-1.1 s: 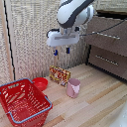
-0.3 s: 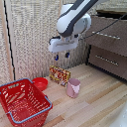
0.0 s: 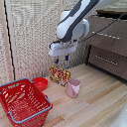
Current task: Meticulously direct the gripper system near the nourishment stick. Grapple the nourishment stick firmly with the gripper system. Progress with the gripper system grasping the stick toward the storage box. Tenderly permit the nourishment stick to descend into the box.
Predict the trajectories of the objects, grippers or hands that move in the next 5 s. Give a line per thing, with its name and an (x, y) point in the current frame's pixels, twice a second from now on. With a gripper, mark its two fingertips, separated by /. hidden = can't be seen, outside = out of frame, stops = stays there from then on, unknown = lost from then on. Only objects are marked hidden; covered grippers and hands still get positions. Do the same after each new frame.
yellow and red snack box: (60, 76) (60, 76) (60, 76) (60, 77) (61, 73) (61, 67) (63, 55) (64, 43) (62, 38) (52, 43) (40, 55)
gripper: (67, 60)/(58, 63) (67, 66)/(58, 68) (66, 72)/(58, 74) (67, 75)/(59, 77) (64, 76)/(62, 77) (64, 67)/(62, 68) (66, 53)/(63, 53) (68, 41)/(65, 41) (64, 35)/(61, 35) (55, 40)/(51, 40) (42, 52)/(38, 52)

